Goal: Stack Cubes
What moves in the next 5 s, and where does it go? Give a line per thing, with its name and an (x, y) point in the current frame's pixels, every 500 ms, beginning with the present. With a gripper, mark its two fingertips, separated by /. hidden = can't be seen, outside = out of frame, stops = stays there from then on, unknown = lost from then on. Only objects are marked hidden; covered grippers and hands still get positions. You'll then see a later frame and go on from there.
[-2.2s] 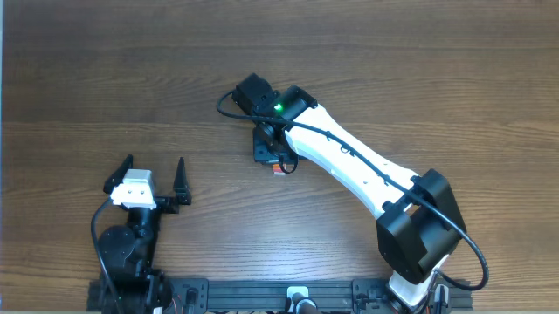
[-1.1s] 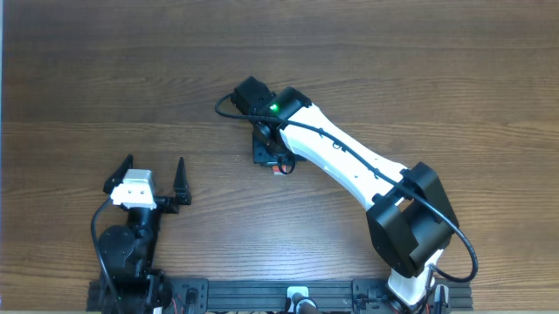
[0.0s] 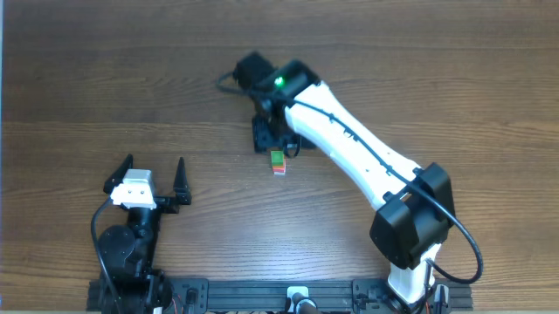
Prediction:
blue cube: hidden hidden hidden (280, 120) (281, 120) (282, 120) (284, 114) (282, 123) (277, 148) (276, 151) (277, 153)
robot's right gripper: (269, 148)/(300, 145) (269, 121)/(297, 118) (269, 113)/(292, 110) (272, 121)/(294, 117) (277, 119)/(288, 117) (280, 119)/(286, 118) (281, 112)/(285, 111) (279, 117)/(285, 116) (278, 147)/(284, 146) (277, 149)/(283, 149) (277, 152)/(282, 152)

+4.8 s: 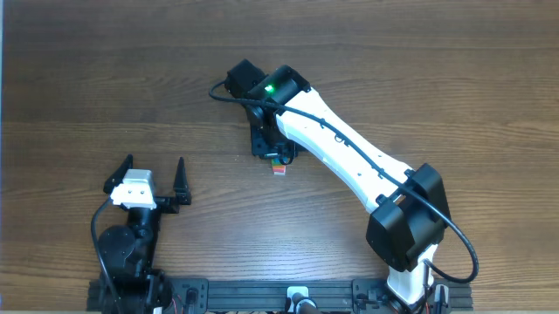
robot's right gripper: (278, 153)/(284, 152) (276, 151)/(281, 151) (275, 152)/(281, 151) (275, 153)/(281, 152) (275, 153)/(280, 152) (265, 155)/(292, 153) (252, 148)/(295, 145) (310, 96)/(351, 100) (366, 94)/(408, 99) (393, 128)/(440, 137) (395, 145)/(442, 152)

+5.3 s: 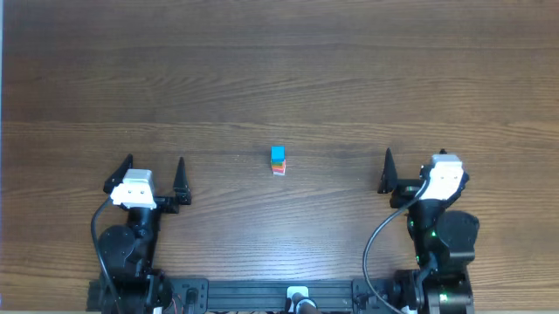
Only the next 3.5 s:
robot's right gripper: (390, 150)/(439, 149) (391, 155)/(442, 152) (385, 154)/(434, 151) (381, 159)/(429, 156) stops

